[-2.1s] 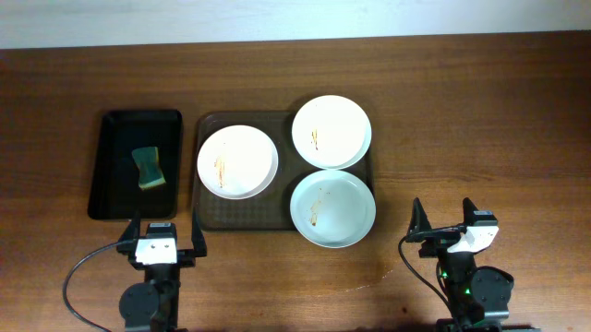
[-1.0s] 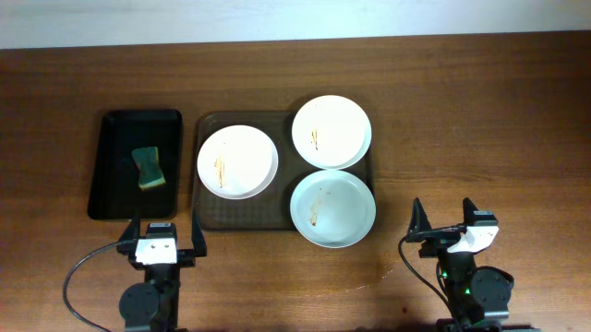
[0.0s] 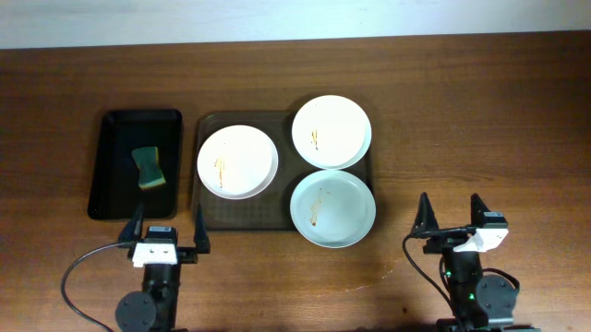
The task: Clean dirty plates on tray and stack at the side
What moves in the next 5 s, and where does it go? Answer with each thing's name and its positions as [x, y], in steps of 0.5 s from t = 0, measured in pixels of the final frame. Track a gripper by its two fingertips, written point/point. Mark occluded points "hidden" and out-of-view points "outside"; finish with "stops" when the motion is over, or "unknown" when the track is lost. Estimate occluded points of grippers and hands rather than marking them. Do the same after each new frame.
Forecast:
green and yellow sponge: [149, 168] [149, 168] [149, 168] [149, 168] [149, 168] [150, 169] [159, 163] [192, 137] [223, 152] [225, 156] [222, 164]
robot's left gripper: [143, 204]/[196, 205] [101, 149]/[166, 150] [151, 107]/[199, 111] [97, 143]/[145, 128] [115, 155]/[156, 142] [142, 166]/[157, 159] [148, 151]/[148, 151] [204, 127]/[204, 127] [225, 158]/[225, 158] [227, 151]/[227, 151] [217, 148]/[217, 148]
robot's right gripper: [425, 194]/[472, 195] [429, 137]/[482, 133] [374, 85]/[417, 85] [264, 146]/[284, 145] [274, 156]/[274, 156] stops

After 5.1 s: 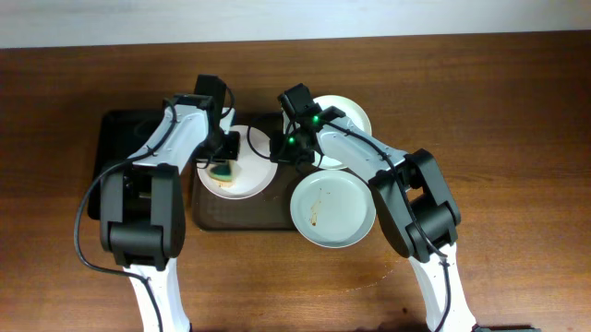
pale pink plate: [237, 162] [236, 159] [236, 160] [236, 160] [254, 153] [274, 136] [274, 109] [270, 134] [268, 142] [268, 143] [279, 137]
green and yellow sponge: [222, 166] [236, 156] [234, 160] [224, 158] [216, 147] [208, 140] [205, 139] [215, 133] [225, 136] [233, 141] [219, 129]
robot's left gripper: [226, 160]/[226, 160] [211, 160]/[211, 160] [237, 155]/[237, 155] [227, 149]/[227, 149] [215, 137]/[215, 137] [209, 134]/[209, 134] [208, 134]/[208, 134] [210, 132]/[210, 132] [275, 147]/[275, 147] [239, 145]/[239, 145] [217, 118]/[217, 118]
robot's right gripper: [273, 158]/[273, 158] [272, 158]/[272, 158] [272, 158]/[272, 158] [272, 158]/[272, 158] [272, 158]/[273, 158] [320, 139]/[320, 139] [307, 119]/[307, 119] [307, 138]/[307, 138] [310, 141]/[310, 141] [304, 144]/[305, 144] [322, 125]/[322, 125]

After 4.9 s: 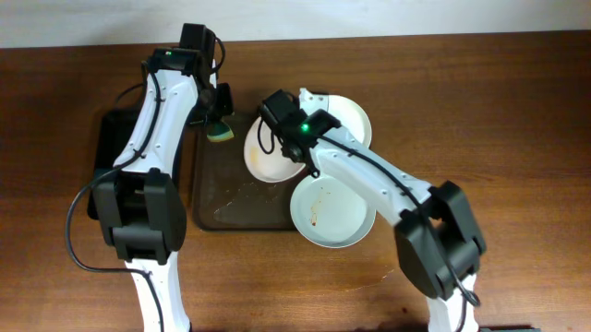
pale pink plate: [277, 146] [306, 113] [405, 126] [450, 152] stops
light blue plate: [332, 208] [332, 208] [332, 208] [332, 208] [329, 212] [305, 217] [258, 186] [254, 178] [256, 172] [255, 168] [254, 164]
green and yellow sponge: [220, 128] [215, 130] [212, 132] [212, 133] [211, 135] [211, 135] [211, 135] [216, 140] [234, 151] [237, 152] [240, 153]
robot's left gripper: [217, 117]/[217, 117] [213, 120]/[213, 120] [210, 121]/[210, 121] [209, 121]/[209, 121] [209, 123]/[209, 123] [209, 123]/[209, 123] [209, 123]/[209, 123] [211, 132]/[211, 132] [248, 156]/[248, 156] [227, 160]/[227, 160] [251, 160]/[251, 160]
robot's right gripper: [315, 138]/[315, 138] [308, 123]/[308, 123] [465, 135]/[465, 135] [449, 150]/[473, 169] [367, 213]/[382, 216] [335, 215]/[335, 215] [287, 182]/[303, 186] [292, 184]/[293, 184] [296, 181]/[296, 181] [290, 177]/[290, 177] [291, 177]/[291, 177]

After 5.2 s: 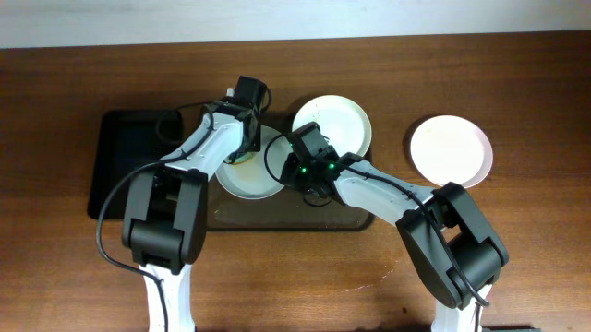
light blue plate: [253, 162] [248, 166] [245, 169] [258, 170] [279, 163] [299, 143] [373, 122] [421, 135] [451, 151] stops
cream white plate: [331, 132] [331, 132] [331, 132] [331, 132] [331, 132] [331, 132] [331, 132] [331, 132] [331, 132] [319, 145] [297, 159]
green and yellow sponge: [241, 153] [233, 158] [223, 153] [211, 126] [203, 126] stops
robot's left gripper: [234, 140]/[234, 140] [263, 155]/[263, 155] [215, 143]/[215, 143] [199, 112]/[199, 112] stops
robot's right gripper: [291, 176]/[291, 176] [290, 177]/[291, 177] [287, 177]/[287, 177] [288, 180]/[289, 180] [313, 156]/[313, 156] [327, 153]/[327, 153] [395, 125]/[395, 125] [512, 151]/[512, 151] [429, 118]/[453, 131] [356, 153]/[359, 155] [318, 156]/[337, 156]

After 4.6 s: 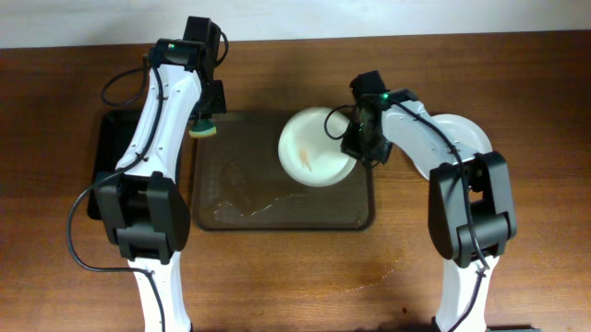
cream white plate: [318, 147] [293, 160] [281, 160] [272, 159] [270, 164] [270, 167] [269, 163] [269, 160] [269, 158] stops
green and yellow sponge: [202, 127] [202, 127] [211, 130] [247, 148] [252, 165] [252, 174] [256, 163] [261, 152] [263, 145] [255, 150] [248, 154]
robot's left gripper: [199, 113]/[199, 113] [199, 113]/[199, 113] [206, 115]/[206, 115] [258, 140]/[258, 140] [265, 129]/[265, 129] [262, 169]/[262, 169] [258, 131]/[258, 131] [258, 150]/[258, 150] [264, 131]/[264, 131] [247, 172]/[247, 172] [261, 142]/[261, 142]
robot's right gripper: [356, 157]/[356, 157] [317, 150]/[334, 148] [316, 163]/[316, 163] [307, 165]/[307, 165] [307, 163]/[307, 163] [308, 165]/[308, 165] [308, 160]/[309, 160] [306, 163]/[306, 163] [305, 162]/[305, 162] [300, 167]/[300, 167] [306, 163]/[306, 163]

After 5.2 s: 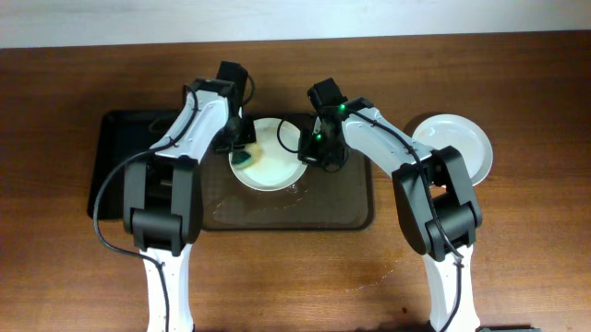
cream white plate: [268, 154] [292, 151] [305, 136] [332, 127] [418, 131] [459, 139] [450, 147] stops
green and yellow sponge: [245, 156] [222, 131] [212, 121] [212, 120] [213, 119] [191, 137] [153, 169] [145, 174] stops
robot's left gripper: [238, 148]/[238, 148] [210, 113]/[210, 113] [212, 108]/[212, 108] [212, 107]/[212, 107] [212, 106]/[212, 106] [210, 108]/[210, 108] [132, 150]/[132, 150] [112, 133]/[160, 121] [116, 117]/[167, 108] stops
robot's right gripper: [305, 162]/[305, 163] [318, 164]/[318, 164] [349, 140]/[349, 139] [324, 133]/[325, 133] [468, 134]/[469, 135] [463, 150]/[493, 170] [387, 127]/[425, 138] [411, 115]/[461, 127] [465, 174]/[528, 184] [454, 183]/[505, 190] [418, 198]/[461, 201]

